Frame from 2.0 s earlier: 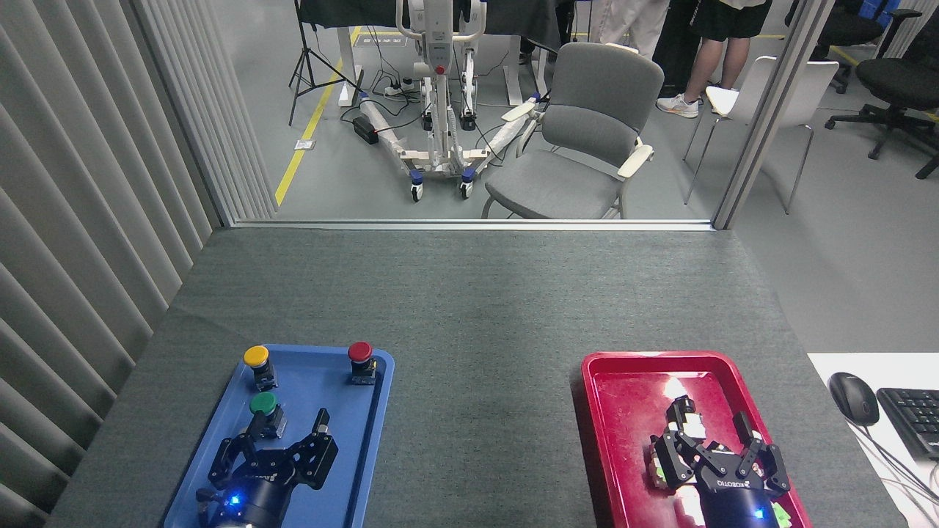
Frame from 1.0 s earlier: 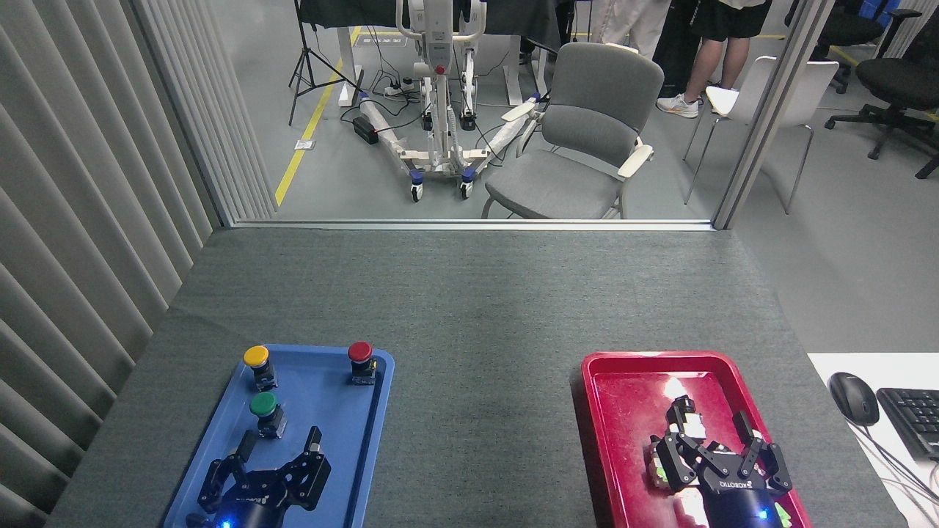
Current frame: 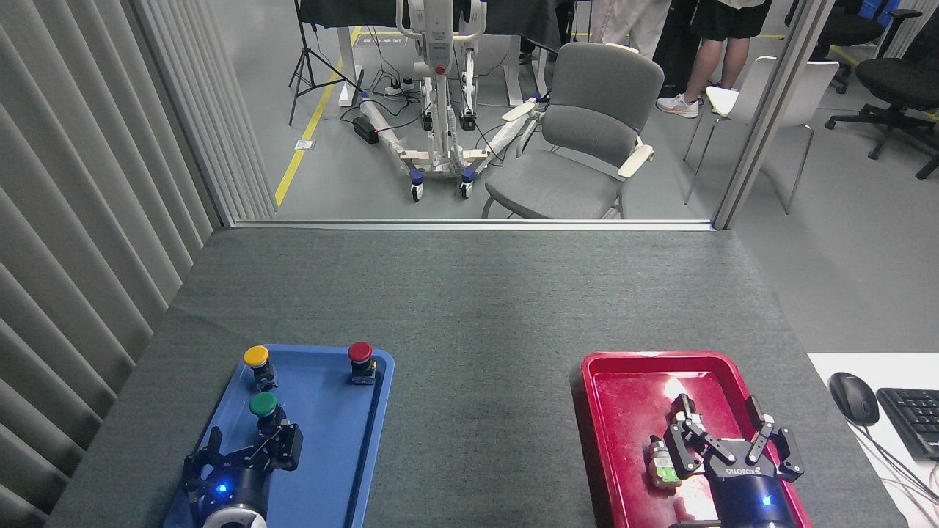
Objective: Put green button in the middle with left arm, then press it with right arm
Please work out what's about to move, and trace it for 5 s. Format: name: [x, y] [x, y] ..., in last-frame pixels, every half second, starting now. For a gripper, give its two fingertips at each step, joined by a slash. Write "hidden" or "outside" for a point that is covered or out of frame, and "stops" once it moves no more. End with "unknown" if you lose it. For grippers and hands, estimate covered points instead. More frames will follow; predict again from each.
robot's left gripper: [216, 427]/[275, 408] [232, 415]/[292, 405] [249, 398]/[297, 391] [245, 397]/[284, 390] [274, 393]/[284, 392] [274, 393]/[279, 392] [292, 389]/[294, 389] [278, 389]/[299, 388] [272, 398]/[298, 395] [258, 410]/[304, 405] [284, 417]/[285, 417]
robot's right gripper: [744, 395]/[683, 394] [720, 399]/[653, 403] [699, 402]/[634, 407] [685, 401]/[621, 407] [683, 403]/[621, 407] [684, 391]/[622, 398] [688, 374]/[627, 385] [660, 373]/[602, 389] [651, 365]/[594, 385] [648, 371]/[592, 388] [665, 373]/[608, 384]

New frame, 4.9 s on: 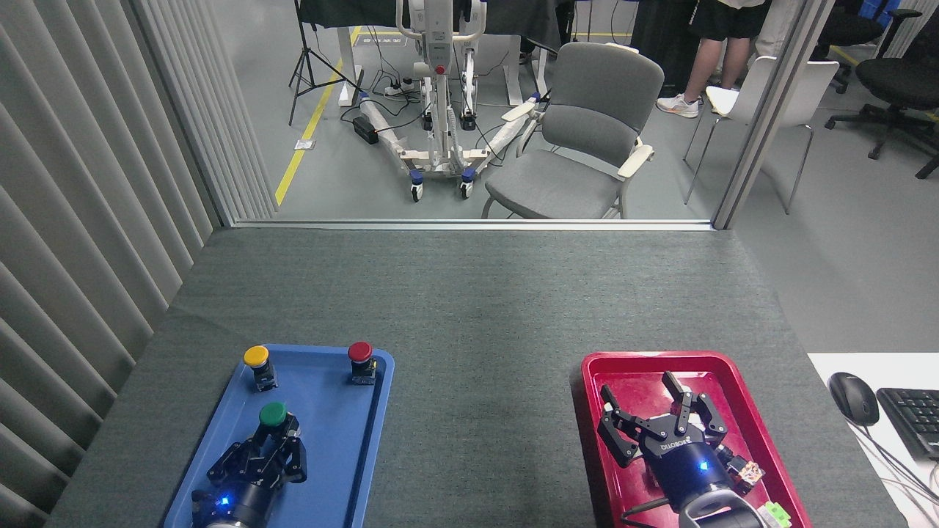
green push button: [279, 419] [276, 418] [314, 418] [407, 425] [462, 436] [474, 440] stops
robot's left gripper: [278, 415]/[285, 415] [280, 415]/[280, 415] [319, 419]/[319, 419] [420, 426]/[420, 426] [470, 438]/[470, 438] [455, 426]/[489, 454] [433, 419]/[478, 454] [294, 397]/[349, 407] [246, 369]/[298, 359] [246, 354]/[299, 344] [263, 345]/[314, 334]
robot's right gripper: [662, 373]/[605, 387] [671, 372]/[611, 383] [672, 384]/[613, 396] [689, 375]/[627, 385] [678, 380]/[617, 390] [650, 371]/[611, 379] [580, 390]/[580, 390] [512, 384]/[512, 384] [464, 406]/[464, 406] [459, 419]/[459, 419] [466, 417]/[465, 418]

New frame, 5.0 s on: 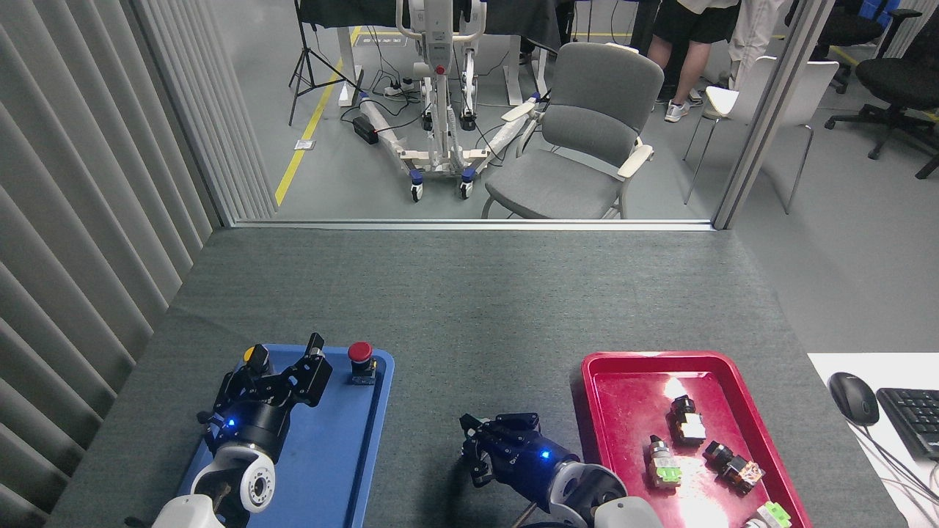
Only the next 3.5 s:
robot's left gripper: [263, 345]/[314, 334] [268, 343]/[319, 332] [279, 331]/[331, 323] [267, 328]/[319, 319] [235, 324]/[294, 322] [251, 340]/[310, 338] [262, 345]/[320, 345] [259, 348]/[317, 348]
robot's right gripper: [466, 417]/[465, 418] [530, 354]/[485, 377] [629, 354]/[583, 372] [685, 348]/[630, 354] [661, 347]/[602, 355] [692, 352]/[629, 352] [696, 344]/[632, 343] [689, 352]/[627, 351]

